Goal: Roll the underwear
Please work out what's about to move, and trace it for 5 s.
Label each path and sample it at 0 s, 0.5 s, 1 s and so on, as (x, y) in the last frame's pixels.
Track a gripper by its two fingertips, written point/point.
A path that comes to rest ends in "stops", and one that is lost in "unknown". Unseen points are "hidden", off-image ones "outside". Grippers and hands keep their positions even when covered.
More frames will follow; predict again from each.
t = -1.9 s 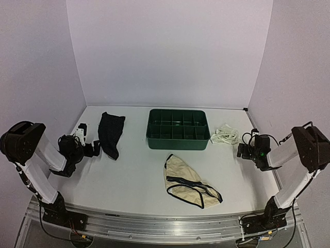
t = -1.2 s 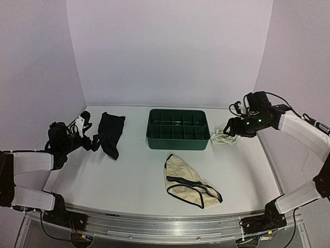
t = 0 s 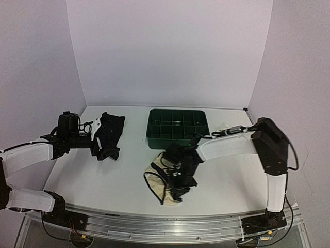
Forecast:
beige underwear with black trim: (164, 180) (142, 175) (144, 174) (145, 173) (145, 166) (146, 160) (146, 157) (144, 162) (146, 182) (151, 190) (154, 194)
robot's left gripper: (112, 131)/(119, 149) (119, 141)/(121, 157) (126, 185)/(120, 200) (129, 193)/(120, 207) (131, 192)/(127, 200) (127, 191)/(127, 191) (118, 152)/(118, 152) (113, 125)/(114, 125) (118, 190)/(118, 190) (120, 207)/(112, 216) (119, 203)/(108, 214)
robot's right gripper: (175, 198)/(176, 198) (143, 190)/(157, 186) (142, 141)/(150, 141) (140, 148)/(148, 148) (144, 155)/(148, 155) (147, 151)/(147, 151) (168, 124)/(168, 124) (164, 125)/(164, 125) (171, 185)/(171, 185) (170, 195)/(176, 194) (188, 193)/(200, 190)

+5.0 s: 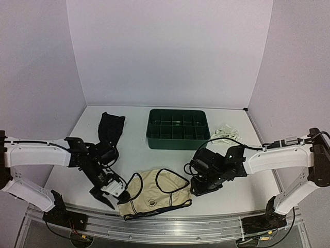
beige underwear with black trim: (154, 194) (154, 194) (156, 185) (156, 184) (156, 184) (156, 184) (156, 182) (158, 179) (158, 179) (153, 185) (151, 187)
robot's left gripper: (124, 198)/(114, 208) (138, 167)/(133, 178) (132, 173)/(125, 185) (130, 177)/(122, 189) (132, 180)/(123, 189) (133, 179)/(126, 187) (133, 176)/(126, 183) (132, 176)/(130, 179) (134, 173)/(134, 173) (124, 185)/(124, 185) (128, 183)/(128, 183)
robot's right gripper: (191, 192)/(200, 189) (183, 194)/(183, 194) (175, 168)/(176, 167) (156, 185)/(162, 174) (148, 223)/(148, 214) (154, 220)/(154, 212) (157, 215)/(157, 214) (157, 204)/(157, 204) (163, 195)/(163, 195) (160, 204)/(160, 204) (176, 181)/(176, 181)

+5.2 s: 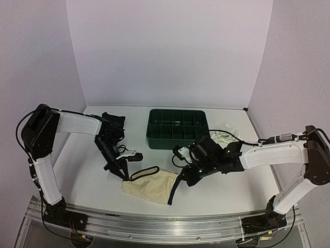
beige underwear with black trim: (151, 186) (152, 180) (153, 177) (157, 171) (157, 169) (157, 169) (156, 169) (153, 179) (150, 188) (149, 192) (148, 196)
robot's left gripper: (128, 180)/(128, 180) (128, 177)/(128, 177) (131, 171)/(131, 171) (135, 164)/(135, 165) (136, 165)/(136, 167) (134, 157)/(136, 162) (137, 156)/(141, 163) (140, 161)/(140, 162) (131, 178)/(131, 178) (128, 186)/(128, 191) (141, 170)/(142, 175)
robot's right gripper: (179, 178)/(180, 177) (178, 169)/(179, 169) (178, 167)/(178, 166) (179, 160)/(179, 159) (181, 163)/(186, 160) (176, 154)/(184, 148) (169, 162)/(176, 155) (171, 164)/(172, 163) (168, 186)/(168, 186) (163, 190)/(167, 186) (158, 185)/(161, 180)

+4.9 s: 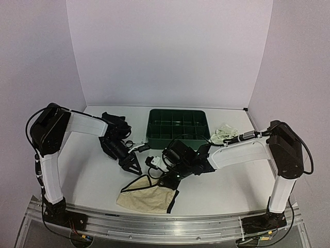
beige underwear with black trim: (148, 196) (148, 196) (148, 196) (147, 196) (146, 195) (147, 194) (147, 194) (147, 194) (146, 190) (144, 185) (146, 178)
robot's left gripper: (140, 169)/(141, 174) (145, 175)/(146, 177) (146, 178)/(146, 178) (147, 178)/(147, 178) (146, 178)/(147, 178) (146, 177)/(147, 179) (146, 173)/(146, 179) (152, 173)/(153, 180) (154, 180)/(154, 180) (156, 171)/(156, 171) (156, 168)/(156, 168)
robot's right gripper: (159, 185)/(161, 181) (159, 186)/(160, 183) (157, 183)/(157, 183) (149, 173)/(149, 173) (154, 177)/(154, 177) (153, 178)/(155, 173) (155, 170)/(162, 160) (168, 179)/(174, 174) (162, 195)/(162, 195) (160, 192)/(160, 192) (163, 179)/(163, 179)

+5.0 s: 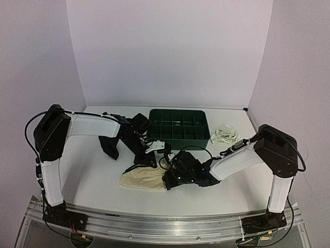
beige underwear with black trim: (146, 178) (145, 179) (142, 184) (140, 185) (139, 185) (139, 185) (139, 185) (142, 188) stops
robot's left gripper: (156, 167)/(156, 167) (152, 172)/(152, 173) (146, 184)/(146, 184) (145, 185)/(145, 185) (146, 184)/(144, 188) (139, 164)/(135, 178) (133, 171)/(131, 179) (133, 180)/(133, 181) (131, 187)/(131, 187) (132, 184)/(132, 184) (133, 184)/(132, 185)
robot's right gripper: (163, 179)/(163, 179) (164, 179)/(164, 179) (168, 178)/(168, 178) (155, 171)/(157, 169) (154, 187)/(154, 186) (154, 187)/(154, 187) (154, 187)/(155, 186) (158, 186)/(159, 186) (152, 187)/(156, 180) (149, 194)/(149, 183) (148, 193)/(148, 189)

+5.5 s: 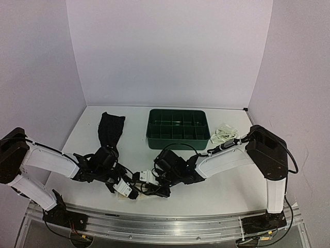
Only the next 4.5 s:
beige underwear with black trim: (140, 190) (140, 190) (140, 190) (140, 189) (141, 189) (141, 189) (142, 188) (144, 183) (147, 182) (148, 188)
robot's left gripper: (134, 181)/(131, 185) (131, 179)/(125, 189) (124, 194)/(118, 201) (123, 195)/(123, 195) (124, 194)/(124, 195) (124, 193)/(124, 194) (124, 191)/(122, 193) (124, 180)/(122, 183) (124, 168)/(120, 175) (133, 163)/(129, 170)
robot's right gripper: (146, 194)/(146, 188) (145, 192)/(146, 189) (146, 192)/(146, 191) (146, 191)/(146, 190) (147, 191)/(147, 191) (148, 196)/(148, 196) (148, 201)/(148, 192) (143, 173)/(147, 165) (159, 179)/(163, 175) (156, 198)/(160, 194)

